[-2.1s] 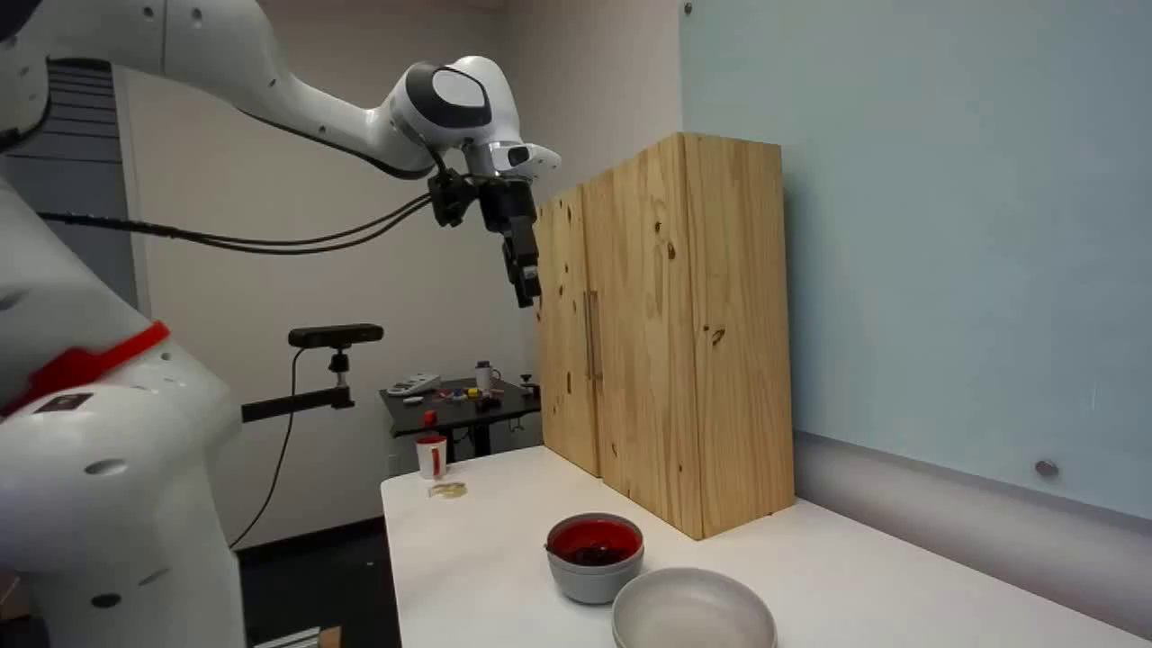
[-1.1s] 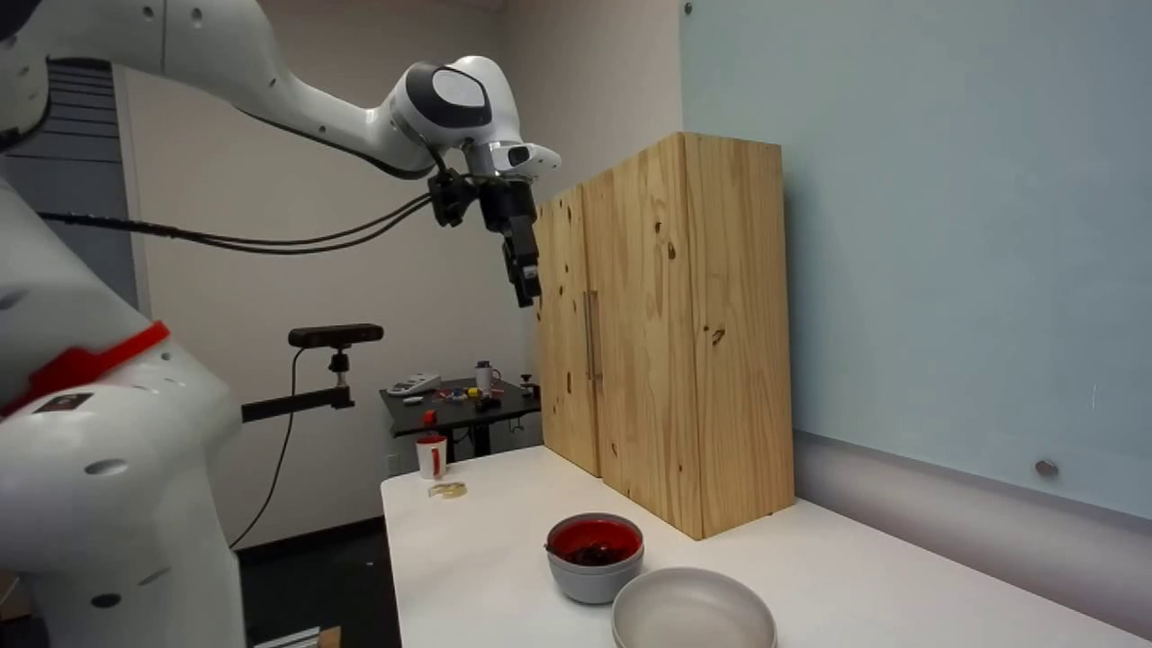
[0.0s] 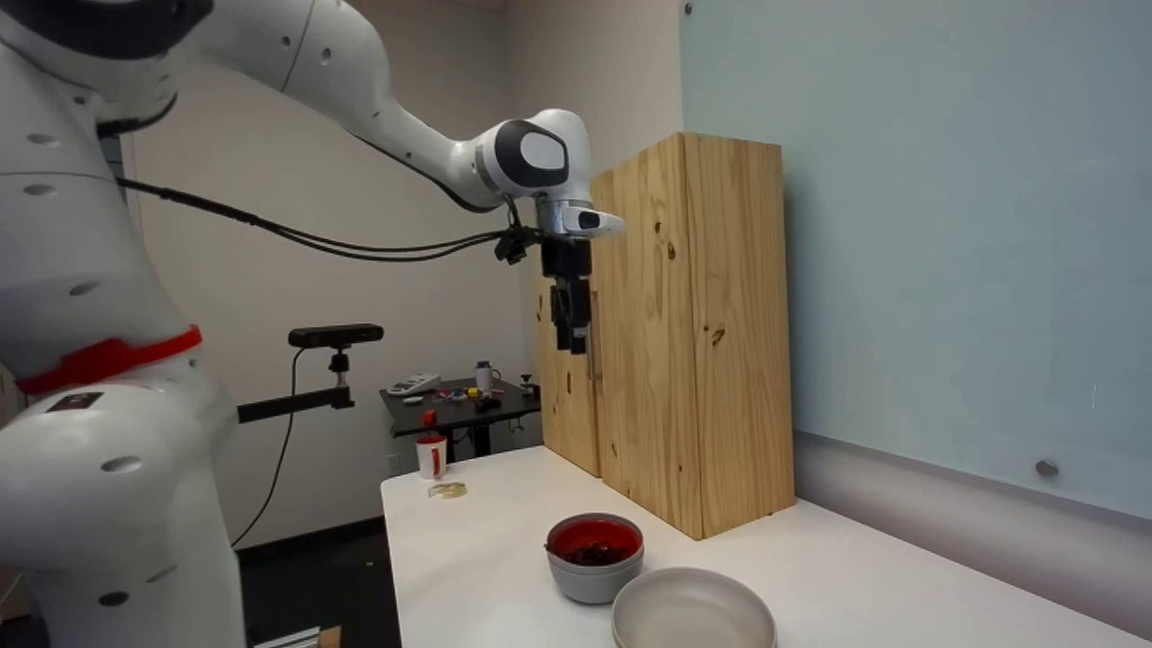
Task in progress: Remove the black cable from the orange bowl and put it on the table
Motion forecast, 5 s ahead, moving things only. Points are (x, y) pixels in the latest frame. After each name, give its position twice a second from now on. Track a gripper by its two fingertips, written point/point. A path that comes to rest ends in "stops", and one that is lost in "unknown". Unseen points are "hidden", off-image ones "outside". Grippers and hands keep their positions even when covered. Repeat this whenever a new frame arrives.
gripper: (582, 350)/(568, 347) (590, 382)/(566, 380) (608, 392)/(578, 388) (606, 428)/(576, 419) (603, 455)/(573, 445) (616, 456)/(583, 448) (591, 479)/(559, 468) (583, 506)/(551, 493) (587, 512)/(554, 499) (600, 510)/(567, 497) (611, 531)/(575, 513)

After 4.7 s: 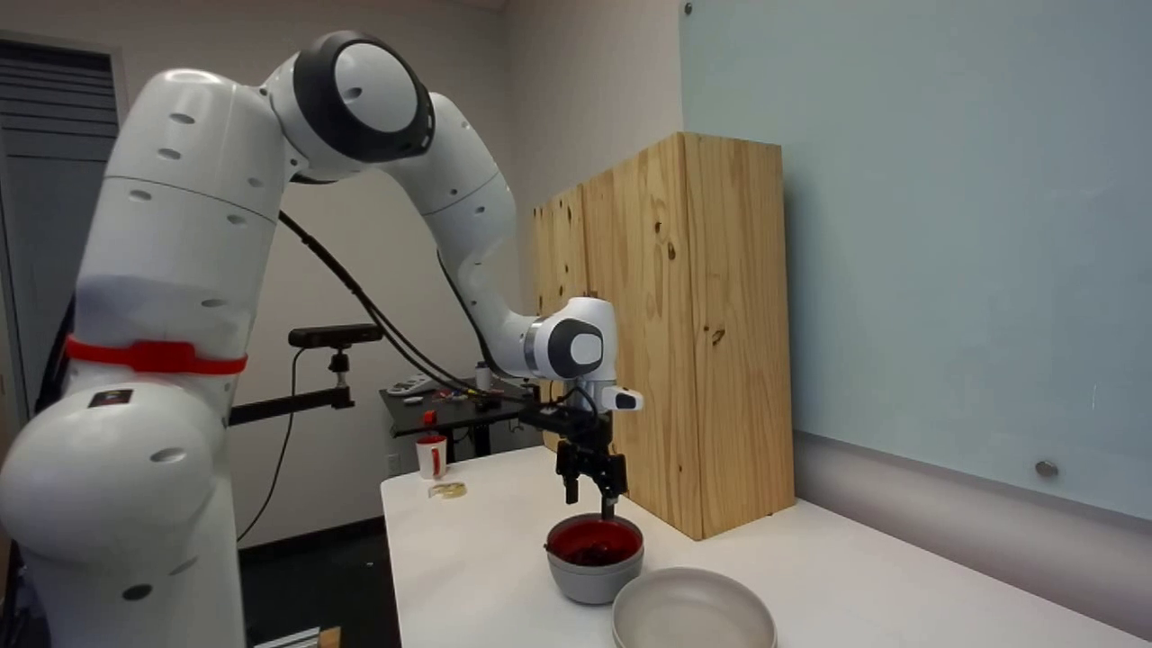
black cable: (589, 556) (589, 556) (589, 556) (589, 556) (591, 556) (593, 557) (596, 556) (606, 544) (623, 520) (641, 499) (655, 491)
gray bowl with orange-red interior: (594, 558) (594, 558) (594, 558) (594, 558) (595, 558) (596, 559) (597, 559) (605, 556) (616, 552) stops
gripper: (608, 515)/(574, 500) (616, 531)/(578, 514) (615, 537)/(575, 518) (610, 543)/(571, 523) (606, 560)/(570, 539) (598, 564)/(584, 555) (593, 562)/(587, 558) (609, 540)/(603, 537) (623, 518)/(617, 515) (638, 494)/(632, 491) (662, 481)/(656, 479)

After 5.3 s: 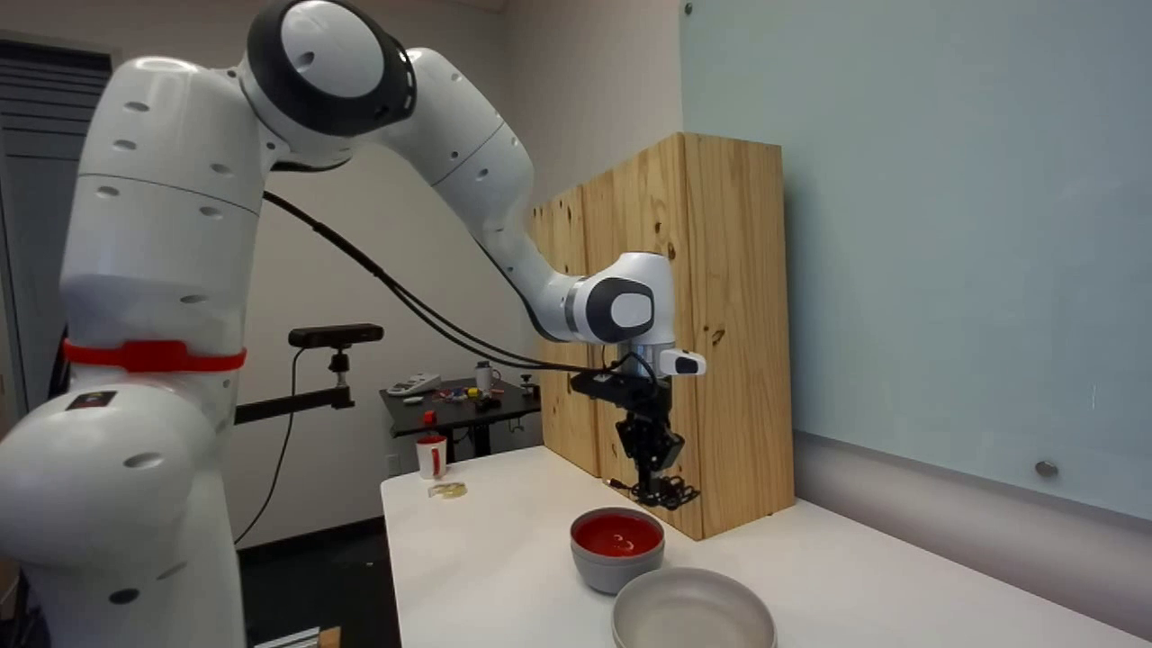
black cable: (659, 493) (665, 552) (671, 599) (678, 593) (667, 610) (680, 631) (707, 622) (746, 641) hidden hidden hidden
gripper: (654, 489)/(648, 486) (643, 545)/(637, 540) (651, 595)/(646, 589) (659, 592)/(654, 586) (642, 610)/(636, 603) (658, 638)/(652, 630) (686, 625)/(680, 617) outside/(715, 643) outside outside outside

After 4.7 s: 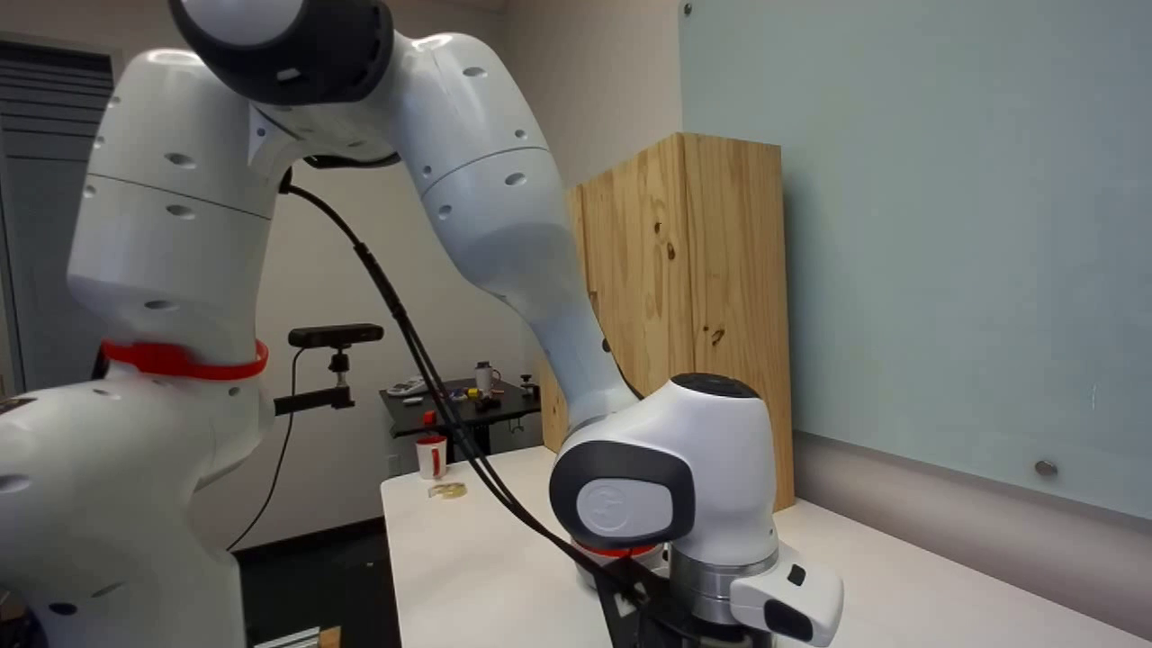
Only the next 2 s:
gripper: outside outside outside outside outside/(760, 614)

